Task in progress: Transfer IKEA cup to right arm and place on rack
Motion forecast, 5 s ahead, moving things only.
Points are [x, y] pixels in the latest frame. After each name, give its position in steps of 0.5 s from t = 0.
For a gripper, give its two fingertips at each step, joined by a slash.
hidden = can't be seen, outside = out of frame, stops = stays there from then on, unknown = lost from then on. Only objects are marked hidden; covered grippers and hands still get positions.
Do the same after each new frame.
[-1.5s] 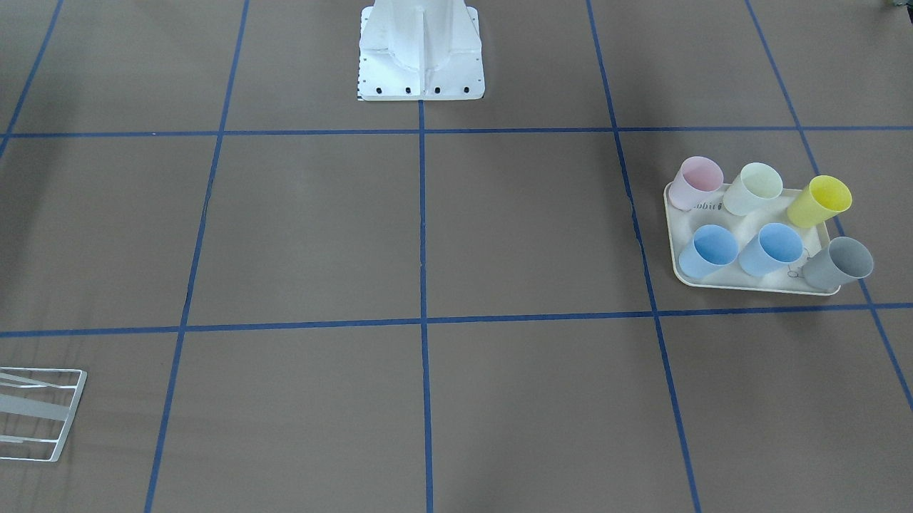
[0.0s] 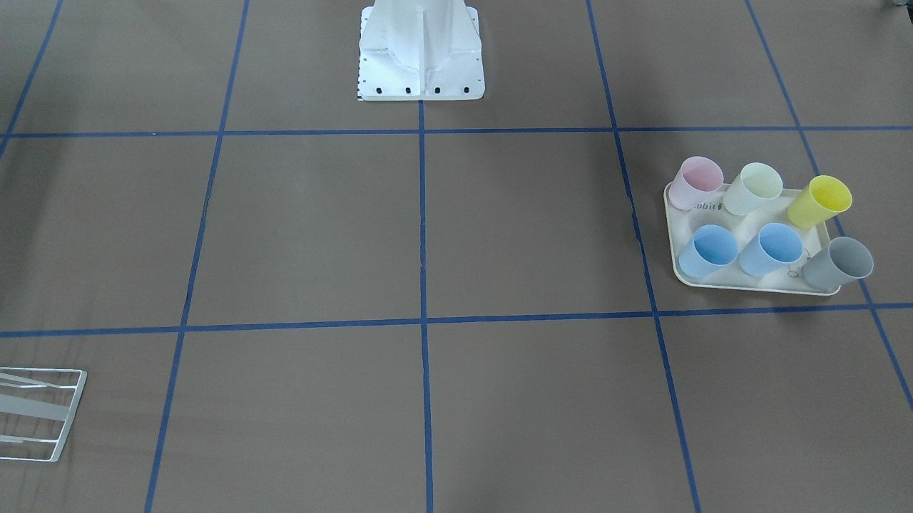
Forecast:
grey cup: [837, 264] [837, 264] [837, 264] [837, 264] [837, 264] [837, 264] [837, 264] [832, 259] [827, 254] [833, 250] [867, 247]
robot's left gripper: outside outside outside outside outside/[889, 234] [904, 268]/[848, 248] [886, 282]/[841, 264] [867, 283]/[848, 275] [846, 273]/[844, 272] [868, 264]/[866, 263] outside
robot's right gripper: outside outside outside [7, 239]/outside [80, 235]/[26, 256] [95, 230]/[42, 252] [96, 229]/[44, 251] [96, 228]/[43, 250] [99, 225]/[47, 249] [111, 216]/[60, 248] [139, 211]/[89, 250]

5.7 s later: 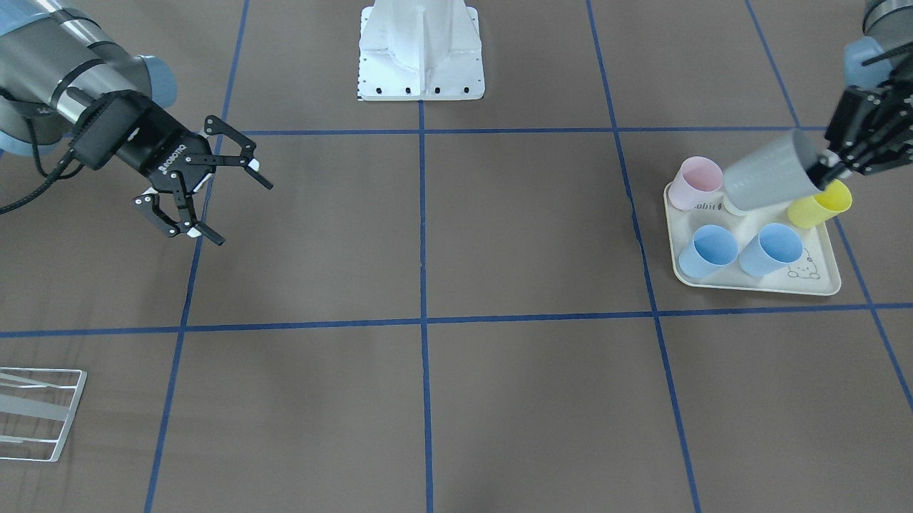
grey cup: [772, 172] [621, 142] [471, 111] [442, 108] [429, 109] [428, 114] [428, 118] [429, 118] [429, 117] [411, 137] [348, 203]
robot's left gripper: [806, 185]/[805, 184] [618, 141]/[618, 140] [497, 127]/[496, 126] [460, 120]/[460, 118] [457, 129]/[456, 128] [455, 133]/[454, 132] [455, 133]/[454, 132] [455, 133]/[454, 132] [457, 133]/[451, 126] [478, 140]/[454, 111] [583, 174]/[553, 141]
robot's right gripper: [271, 190]/[227, 240] [367, 147]/[335, 195] [412, 115]/[389, 163] [420, 108]/[399, 156] [422, 102]/[402, 150] [423, 101]/[403, 148] [424, 104]/[405, 148] [425, 110]/[410, 145] [426, 110]/[412, 144] [425, 110]/[411, 145] [403, 156]/[383, 188]

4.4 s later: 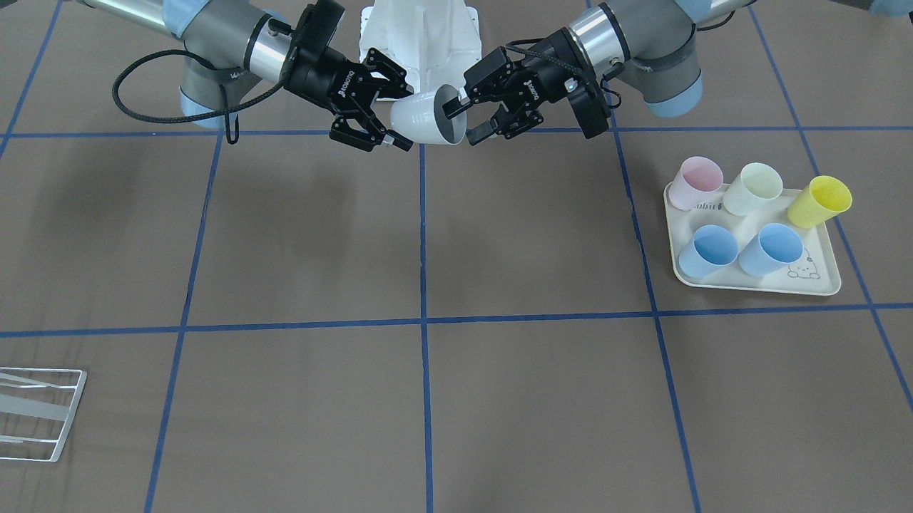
grey cup: [429, 117] [367, 184] [304, 251] hidden hidden hidden hidden hidden hidden hidden hidden
robot's left gripper: [469, 137]/[449, 114] [539, 162]/[510, 129] [698, 196]/[664, 162] [861, 206]/[807, 176] outside/[853, 174] stops
robot's right gripper: [426, 110]/[411, 144] [414, 133]/[397, 167] [337, 223]/[307, 252] [146, 297]/[100, 325] outside outside outside outside outside outside outside

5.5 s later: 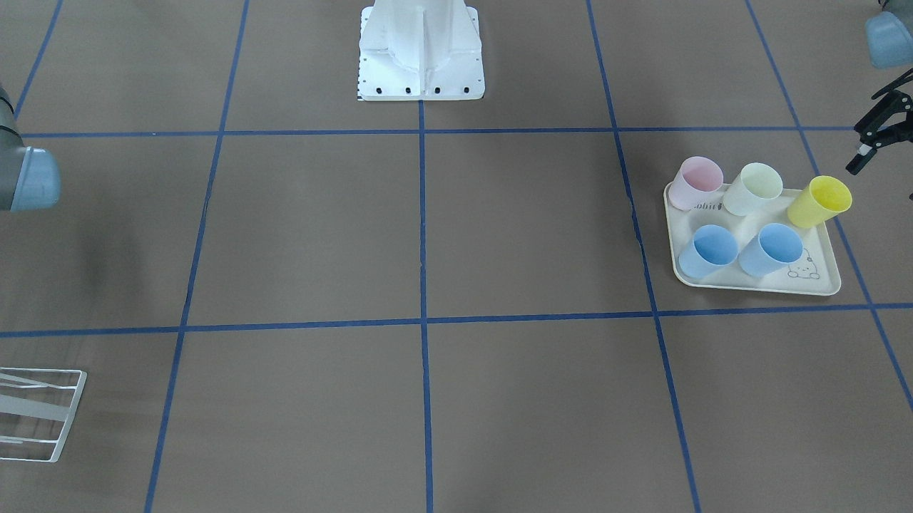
light blue cup: [772, 249] [772, 249] [772, 249] [772, 249] [772, 249] [772, 249] [773, 250] [779, 250] [771, 233] [748, 195] [634, 148]
robot's left gripper: [911, 201]/[852, 173] [911, 201]/[852, 174] outside/[870, 184] outside/[886, 211] [856, 244]/[803, 227] [812, 251]/[770, 237] [800, 254]/[774, 246] [788, 252]/[787, 251] [827, 251]/[826, 250] [797, 213]/[796, 213] [671, 151]/[670, 150]
robot's right gripper: outside outside outside [140, 278]/[78, 326] [243, 226]/[190, 268] [250, 219]/[198, 261] [250, 219]/[198, 261] [251, 219]/[199, 261] [268, 214]/[220, 257] [318, 195]/[282, 241] [390, 158]/[363, 204]

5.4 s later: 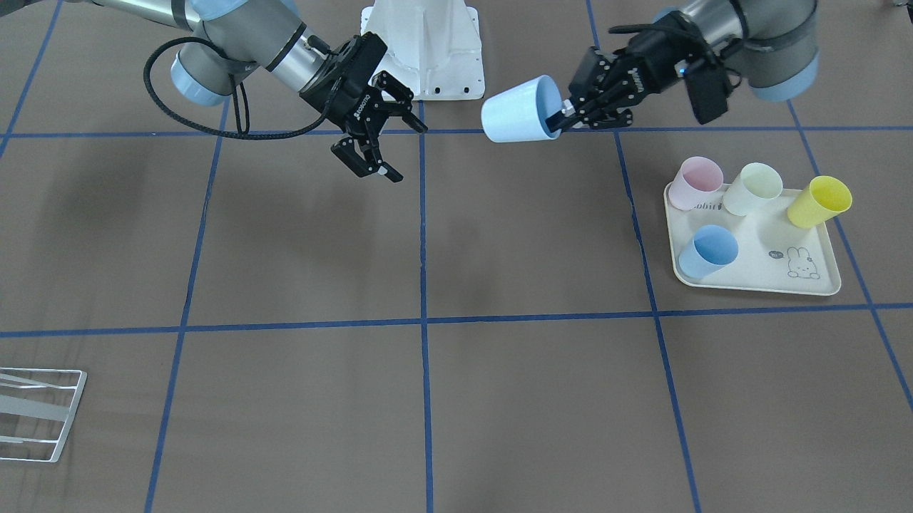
light blue cup: [522, 111] [455, 110] [451, 110] [448, 111] [445, 112] [444, 114] [444, 114] [444, 114] [445, 117] [443, 120] [442, 124]
robot's left gripper: [547, 128]/[547, 127] [482, 127]/[481, 126] [476, 137]/[475, 136] [472, 130]/[472, 129] [473, 127]/[472, 126] [471, 129]/[470, 128] [470, 129]/[470, 128] [471, 129]/[470, 129] [472, 131]/[471, 130] [472, 131]/[471, 130] [488, 139]/[467, 112]
robot's right gripper: [423, 132]/[401, 177] [440, 107]/[420, 152] [442, 103]/[423, 148] [442, 105]/[423, 149] [441, 108]/[421, 153] [442, 107]/[422, 151] [443, 108]/[424, 150] stops

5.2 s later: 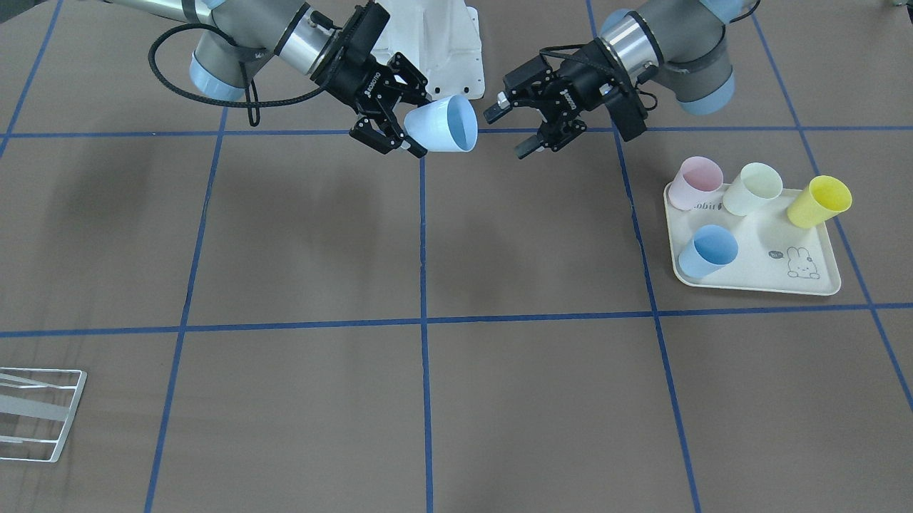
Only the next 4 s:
light blue cup: [441, 125] [365, 190] [257, 246] [53, 278] hidden hidden hidden hidden hidden
robot's left gripper: [517, 152]/[490, 119] [668, 195]/[632, 164] [840, 212]/[785, 186] [885, 205]/[825, 179] stops
robot's right gripper: [440, 120]/[424, 153] [396, 176]/[374, 207] [269, 235]/[235, 262] [35, 258]/outside outside outside outside outside outside

